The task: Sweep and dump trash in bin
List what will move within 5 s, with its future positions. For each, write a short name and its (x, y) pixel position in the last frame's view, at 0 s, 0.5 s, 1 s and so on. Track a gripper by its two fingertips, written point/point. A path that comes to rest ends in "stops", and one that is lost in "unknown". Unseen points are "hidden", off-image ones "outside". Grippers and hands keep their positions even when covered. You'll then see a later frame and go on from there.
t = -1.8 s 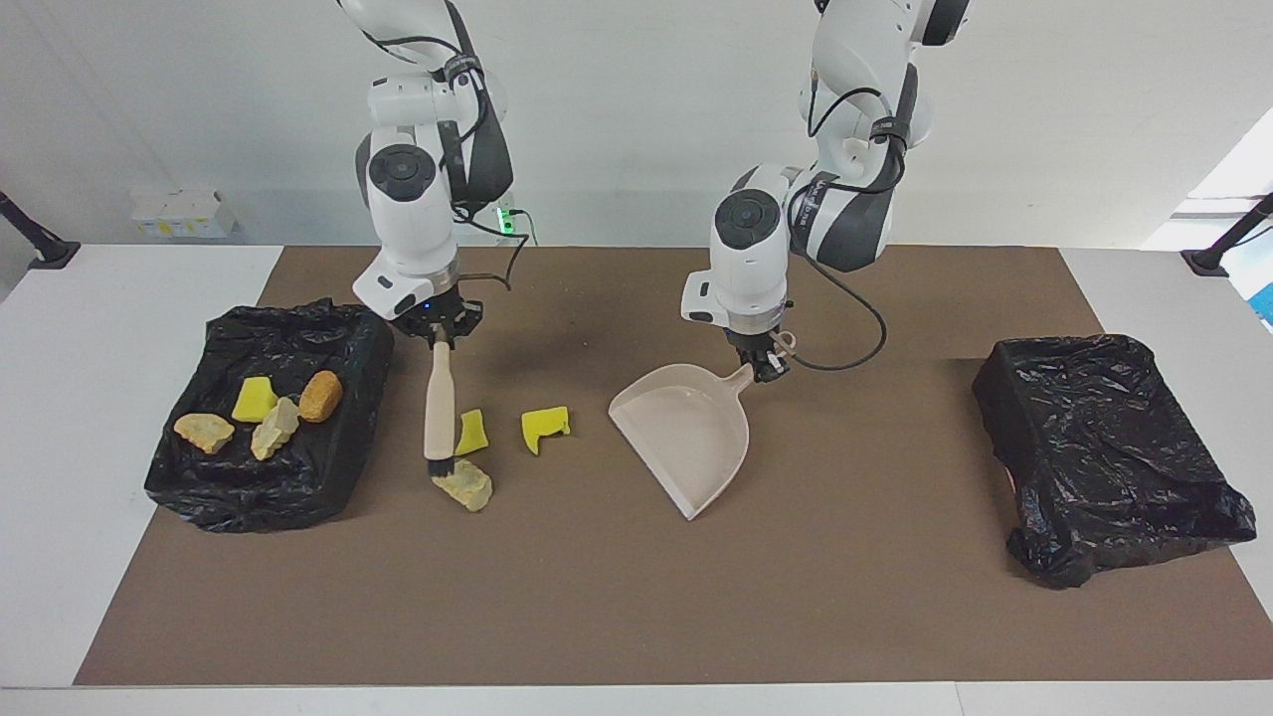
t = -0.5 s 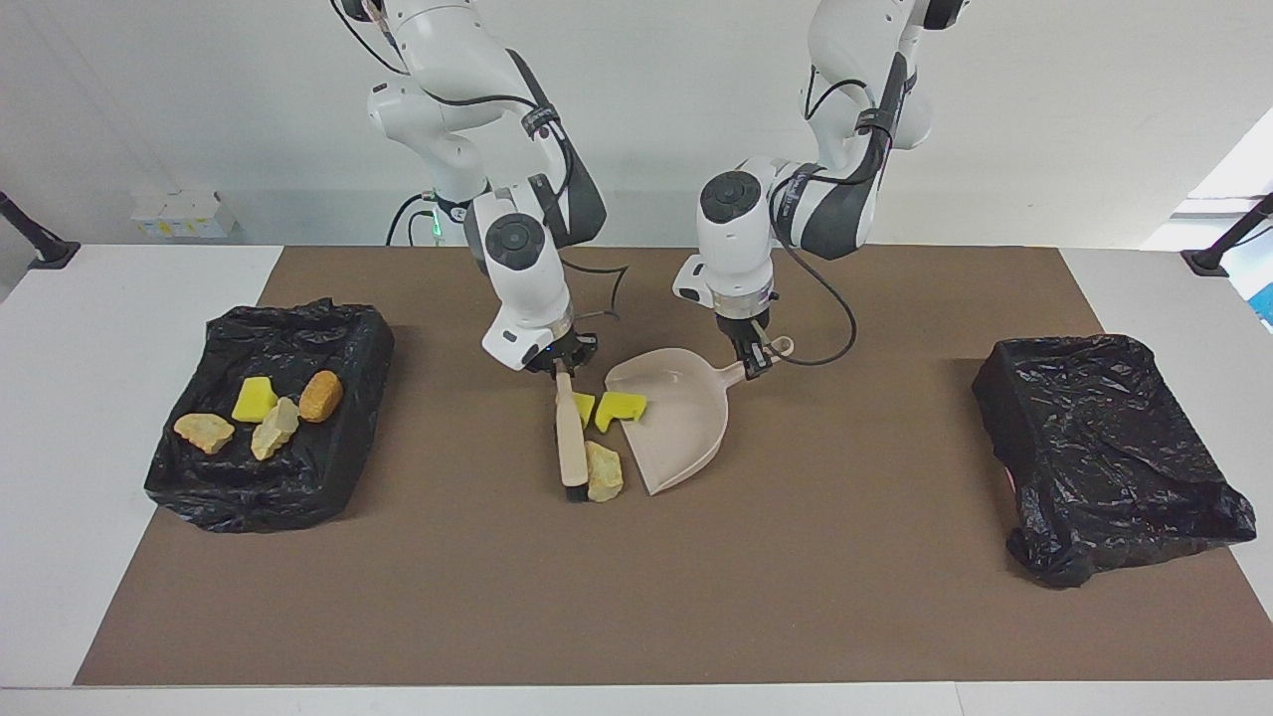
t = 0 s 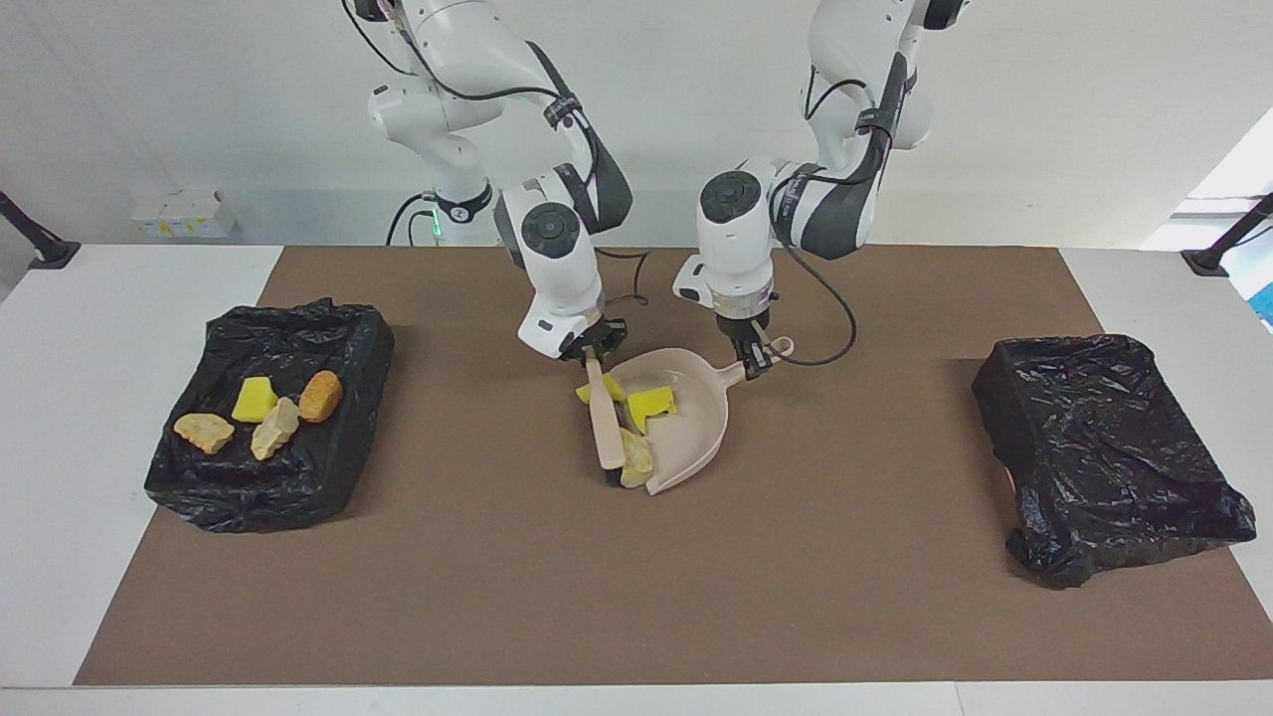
beige hand brush: (605, 420) (640, 375) (620, 361) (595, 354) (582, 359) (645, 361) (667, 361) (654, 352) (662, 324) (672, 294) (672, 292)
beige dustpan: (674, 414) (680, 418) (695, 421) (706, 424) (714, 425) (728, 430) (738, 432) (771, 428) (870, 413) (1049, 371) (1106, 359)
small yellow sponge piece: (599, 390) (653, 374) (646, 386) (640, 393) (646, 392) (693, 401) (708, 404) (739, 399) (834, 381) (1005, 341) (1060, 329)
notched yellow sponge piece: (650, 406) (676, 390) (687, 393) (696, 396) (703, 397) (733, 410) (748, 414) (783, 412) (884, 397) (1061, 355) (1118, 343)
pale bread chunk: (633, 457) (673, 442) (686, 444) (695, 445) (702, 447) (716, 452) (724, 453) (761, 451) (862, 435) (1046, 391) (1106, 379)
robot's left gripper: (745, 365)/(752, 378) (751, 371)/(759, 385) (773, 386)/(779, 400) (780, 388)/(785, 403) (789, 391)/(794, 406) (805, 395)/(812, 410) (811, 395)/(817, 410) (874, 391)/(882, 407) (1001, 371)/(1012, 387) (1153, 332)/(1167, 347) (1266, 313)/outside
robot's right gripper: (615, 349)/(629, 345) (622, 322)/(636, 318) (590, 296)/(605, 292) (576, 293)/(590, 290) (564, 304)/(578, 302) (640, 306)/(653, 304) (666, 310)/(679, 308) (638, 291)/(652, 290) (659, 263)/(672, 262) (658, 246)/(671, 245) (666, 251)/(678, 251)

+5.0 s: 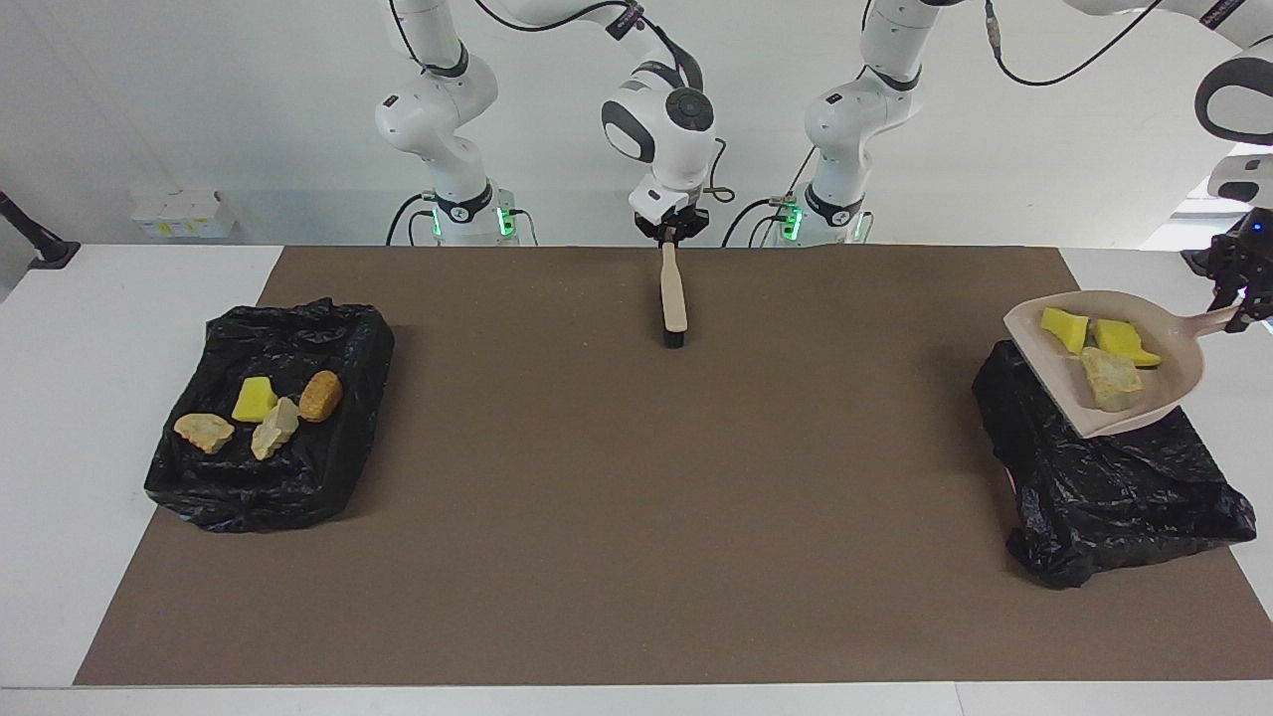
beige hand brush: (672, 292) (680, 302) (672, 317) (652, 330) (640, 328) stops
beige dustpan: (1110, 358) (1168, 364) (1216, 381) (1244, 376) (1234, 385) (1206, 387) (1116, 390) (1003, 400) (935, 423) (874, 456) (812, 471)
small yellow sponge piece: (1064, 328) (1117, 332) (1154, 355) (1168, 358) (1135, 378) (1121, 386) stops
notched yellow sponge piece: (1122, 342) (1180, 348) (1203, 373) (1206, 383) (1170, 428) (1158, 448) stops
pale bread chunk: (1110, 378) (1153, 388) (1099, 459) (1080, 491) stops
robot's left gripper: (1271, 313)/outside outside outside outside outside outside (1186, 303)/(1202, 318) (1085, 327)/(1101, 342) (998, 346)/(1017, 358) (889, 376)/(908, 384) (792, 389)/(812, 392)
robot's right gripper: (666, 252)/(679, 252) (666, 266)/(678, 265) (660, 273)/(672, 272) (647, 280)/(676, 278) (625, 276)/(676, 273) (598, 288)/(651, 281) (506, 288)/(566, 273) (374, 293)/(443, 278) (278, 279)/(348, 275) (267, 258)/(338, 256) (270, 259)/(342, 256)

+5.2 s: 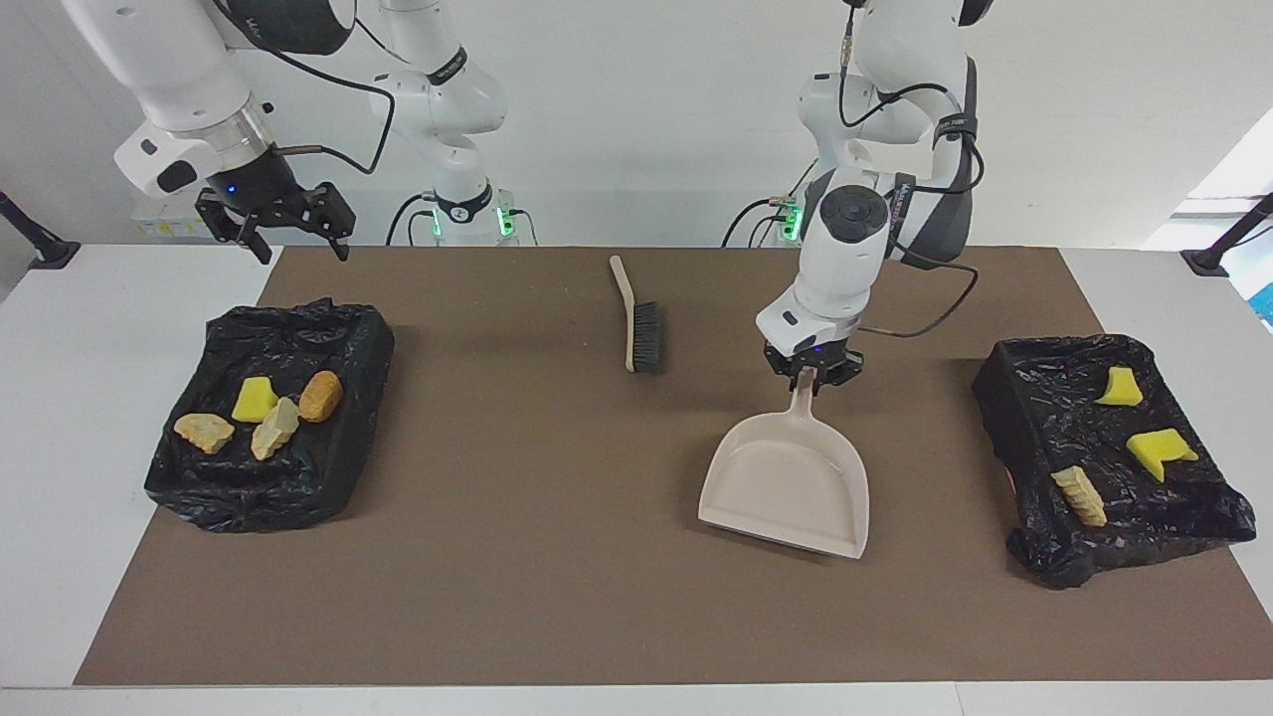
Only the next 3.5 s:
beige dustpan: (788, 475) (706, 485) (679, 489) (653, 495) stops
robot's left gripper: (755, 391)/(774, 393) (690, 397)/(709, 397) (639, 411)/(658, 410) (631, 409)/(652, 407) (631, 409)/(688, 405) (761, 378)/(823, 374) (878, 305)/(945, 303) (952, 249)/(1028, 251)

